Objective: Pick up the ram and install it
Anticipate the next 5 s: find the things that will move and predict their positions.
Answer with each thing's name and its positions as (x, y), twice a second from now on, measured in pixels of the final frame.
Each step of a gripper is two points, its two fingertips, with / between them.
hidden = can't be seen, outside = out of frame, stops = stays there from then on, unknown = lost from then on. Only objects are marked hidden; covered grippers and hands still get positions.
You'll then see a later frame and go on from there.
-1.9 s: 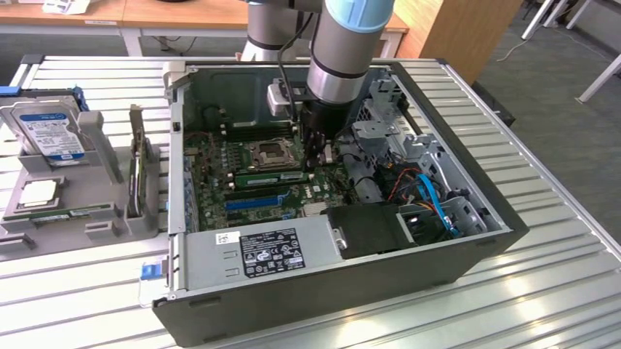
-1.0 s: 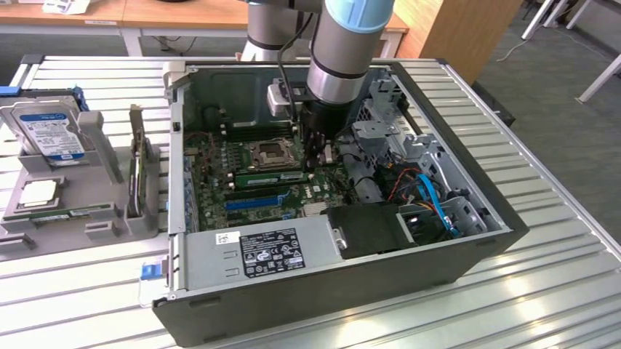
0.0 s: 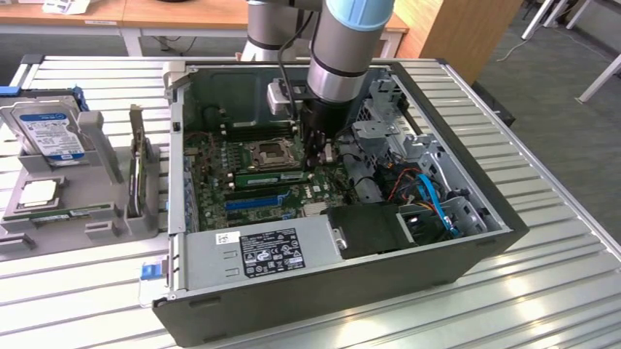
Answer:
black robot gripper: (310, 171)/(310, 166) (311, 166)/(310, 162) (312, 164)/(311, 159) (312, 162)/(311, 157) (308, 162)/(307, 157) (303, 163)/(303, 158) (297, 164)/(296, 159) (289, 165)/(288, 160) (282, 166)/(281, 161) (276, 167)/(275, 162) (270, 167)/(269, 162)

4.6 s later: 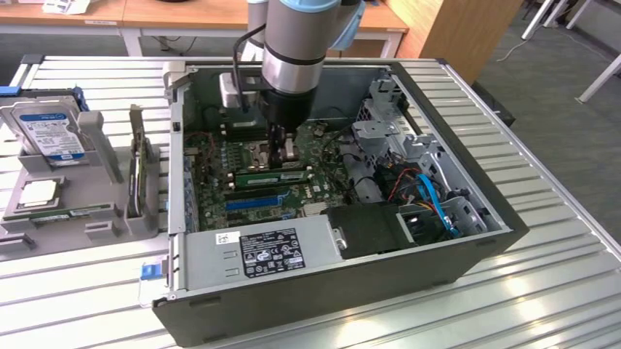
black robot gripper: (275, 167)/(274, 162) (269, 167)/(268, 163) (264, 168)/(263, 163) (260, 169)/(259, 164) stops

